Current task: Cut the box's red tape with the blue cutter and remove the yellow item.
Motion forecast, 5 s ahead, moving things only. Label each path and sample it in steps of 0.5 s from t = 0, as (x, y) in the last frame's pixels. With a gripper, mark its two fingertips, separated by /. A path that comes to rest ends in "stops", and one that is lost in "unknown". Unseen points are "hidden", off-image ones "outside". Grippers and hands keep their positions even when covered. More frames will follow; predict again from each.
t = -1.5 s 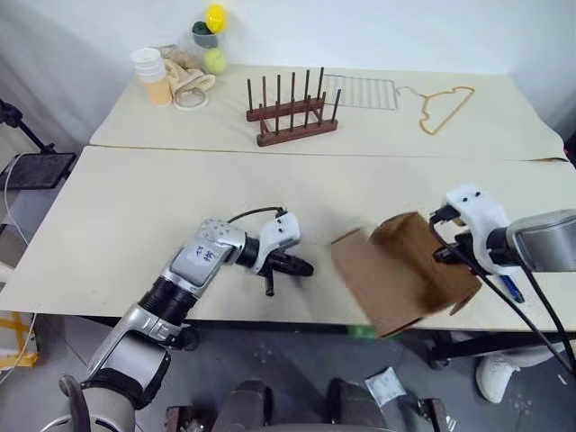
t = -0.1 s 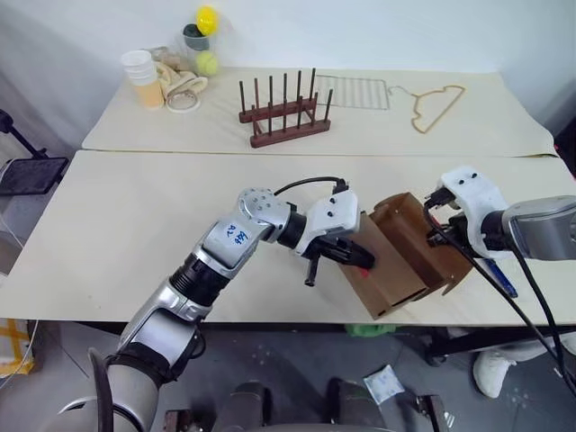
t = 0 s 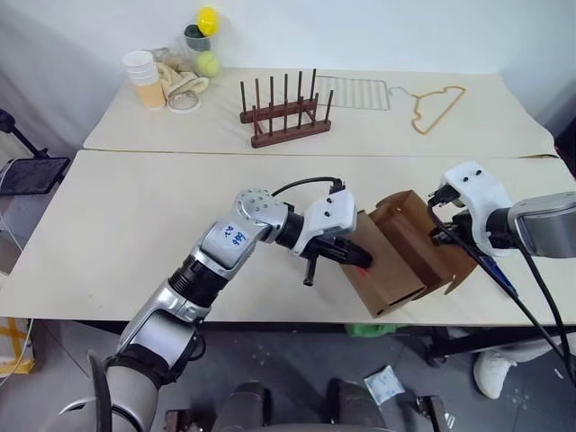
brown cardboard box: (400, 256) (394, 258) (387, 261) (385, 260) (389, 258) (390, 261) (376, 272) (376, 274) (377, 272) (391, 252) (399, 245)
left gripper: (372, 263)/(372, 259) (347, 262)/(347, 258) (323, 261)/(322, 258) (379, 224)/(378, 221) (370, 248)/(369, 245) (349, 267)/(349, 263) (333, 273)/(332, 270) (315, 276)/(314, 273) (308, 272)/(307, 269) (374, 224)/(373, 222) (367, 249)/(366, 245)
right gripper: (430, 238)/(433, 235) (421, 243)/(424, 241) (413, 249)/(415, 247) (411, 251)/(414, 248) (418, 247)/(420, 245) (423, 249)/(425, 246) (412, 262)/(414, 259) (405, 265)/(408, 263) (403, 263)/(405, 261) (417, 245)/(420, 242) (423, 237)/(426, 234)

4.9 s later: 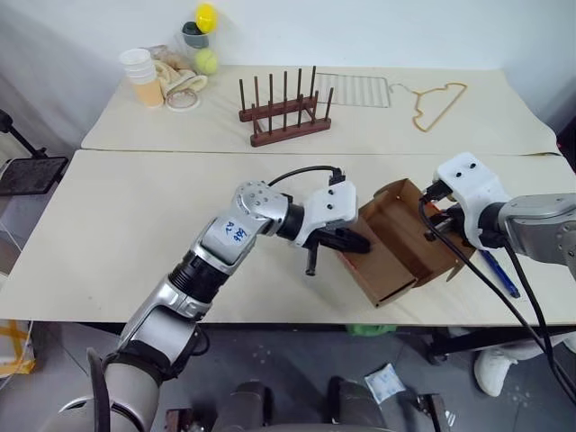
brown cardboard box: (401, 243) (391, 252) (381, 260) (372, 264) (366, 265) (369, 261) (373, 260) (376, 259) (373, 259) (369, 256) (368, 254)
yellow plush toy: hidden hidden hidden (347, 258) (338, 260) (337, 258) (345, 259) (352, 260) (339, 261) (326, 259) (324, 258)
left gripper: (371, 247)/(370, 244) (351, 253)/(351, 250) (332, 259)/(331, 256) (317, 262)/(316, 258) (315, 274)/(311, 261) (251, 270)/(252, 230) (307, 265)/(314, 223) (364, 260)/(377, 215) (364, 264)/(377, 223) (345, 267)/(352, 228) (336, 269)/(341, 229)
right gripper: (424, 235)/(427, 232) (419, 245)/(422, 243) (414, 256)/(417, 253) (404, 263)/(407, 260) (384, 254)/(408, 239) (410, 243)/(443, 212) (424, 255)/(454, 216) (437, 267)/(466, 220) (431, 276)/(461, 224) (424, 276)/(455, 223) (424, 276)/(453, 224)

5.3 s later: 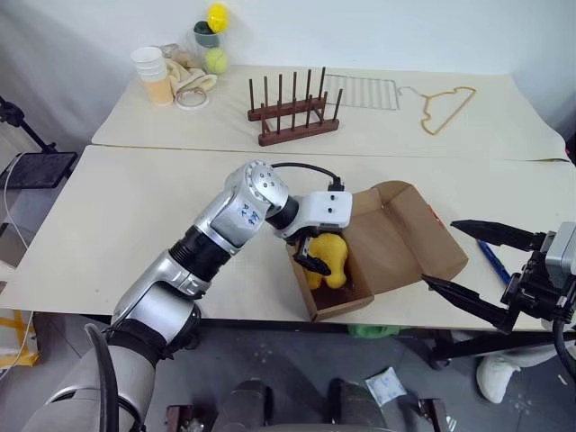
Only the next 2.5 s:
brown cardboard box: (368, 254) (373, 249) (373, 245) (360, 243) (366, 245) (361, 244)
yellow plush toy: (324, 258) (334, 239) (319, 209) (219, 165) (184, 219) (193, 218)
left gripper: (330, 274)/(336, 235) (345, 245)/(346, 220) (331, 208)/(328, 194) (223, 163)/(215, 153) (185, 219)/(170, 202) (166, 237)/(140, 205)
right gripper: (421, 275)/(450, 223) (419, 276)/(448, 223) (411, 276)/(440, 222) (382, 275)/(405, 219) (371, 276)/(393, 224) (392, 272)/(411, 221)

